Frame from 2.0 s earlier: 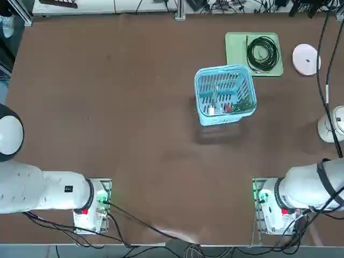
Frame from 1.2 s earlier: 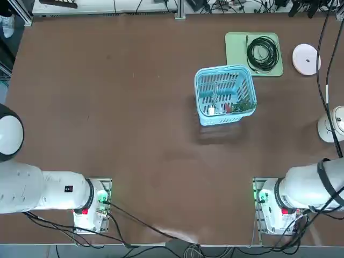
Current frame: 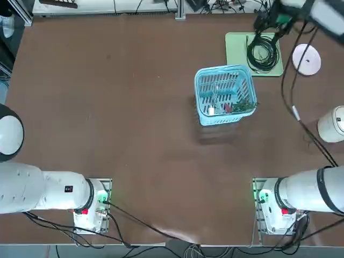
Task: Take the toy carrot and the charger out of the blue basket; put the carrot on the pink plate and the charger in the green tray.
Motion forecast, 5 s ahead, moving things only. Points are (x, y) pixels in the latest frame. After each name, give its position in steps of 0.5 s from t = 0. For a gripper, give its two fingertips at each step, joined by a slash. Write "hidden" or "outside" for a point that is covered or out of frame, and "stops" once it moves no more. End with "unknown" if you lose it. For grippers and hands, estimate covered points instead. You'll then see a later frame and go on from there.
right gripper: (256, 39)/(274, 43) (234, 74)/(250, 76) (227, 88)/(242, 89) (220, 97)/(235, 99) (220, 102)/(234, 104) (222, 107)/(234, 108) (222, 110)/(234, 110) (223, 112)/(234, 111) (223, 112)/(233, 110) stops

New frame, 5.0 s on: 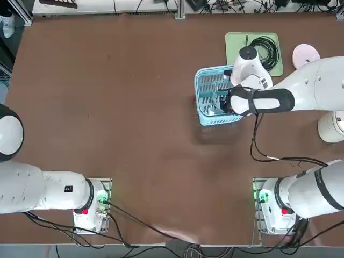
toy carrot with green leaves: (239, 106) (239, 105) (241, 102) (247, 92) (258, 77) (274, 59) (309, 41) (325, 38) (328, 43) (328, 50) (328, 53)
right gripper: (225, 112)/(231, 110) (225, 110)/(231, 109) (226, 107)/(232, 105) (232, 98)/(239, 97) (241, 85)/(249, 85) (253, 70)/(263, 70) (284, 53)/(292, 48) (306, 48)/(313, 42) (313, 51)/(319, 45) (314, 56)/(319, 51) (313, 59)/(318, 53)

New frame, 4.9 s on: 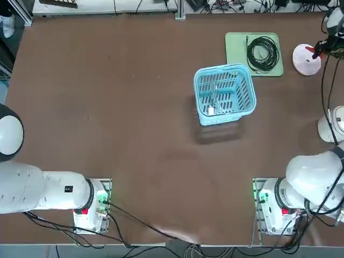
toy carrot with green leaves: (328, 53) (327, 55) (326, 55) (326, 57) (314, 72) stops
right gripper: (314, 59)/(319, 53) (312, 60)/(317, 54) (310, 60)/(316, 54) (309, 61)/(314, 55) (310, 61)/(321, 59) (309, 59)/(323, 56) (310, 49)/(326, 47) (296, 39)/(314, 39) (268, 44)/(285, 51) (240, 71)/(255, 74) (223, 84)/(237, 86)

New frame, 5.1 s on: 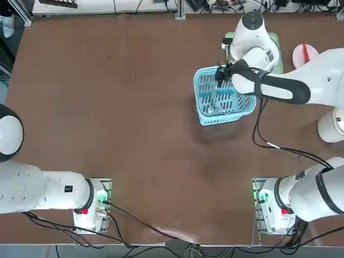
right gripper: (219, 87)/(232, 89) (211, 91)/(223, 92) (207, 95)/(219, 96) (208, 95)/(219, 96) (208, 95)/(219, 96) (208, 94)/(219, 94) (208, 92)/(219, 92) (207, 91)/(218, 91) (208, 91)/(217, 91) (209, 90)/(216, 90) (211, 90)/(214, 90)

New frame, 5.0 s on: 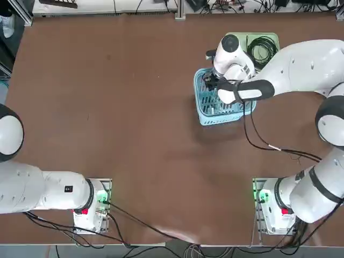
white charger with cable: (213, 102) (213, 101) (216, 99) (218, 97) (222, 95) (227, 90) (237, 75) (249, 58) (256, 44) (255, 45) (249, 50)
right gripper: (211, 90)/(214, 90) (212, 90)/(214, 90) (216, 87)/(219, 86) (220, 83)/(223, 83) (225, 80)/(229, 79) (232, 73)/(236, 72) (244, 53)/(248, 51) (254, 35)/(259, 33) (261, 24)/(266, 22) (259, 27)/(263, 26) (253, 33)/(257, 32)

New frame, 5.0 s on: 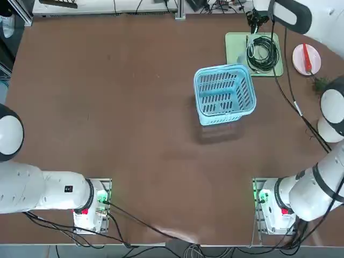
white charger with cable: (249, 50) (252, 54) (252, 55) (248, 53) (245, 51) (241, 50) stops
right gripper: (253, 33)/(257, 32) (255, 39)/(259, 37) (255, 39)/(259, 37) (252, 35)/(256, 34) (249, 32)/(256, 29) (247, 28)/(260, 24) (255, 22)/(271, 19) (267, 15)/(284, 14) (276, 11)/(295, 11) (278, 15)/(296, 15) (280, 19)/(298, 18)

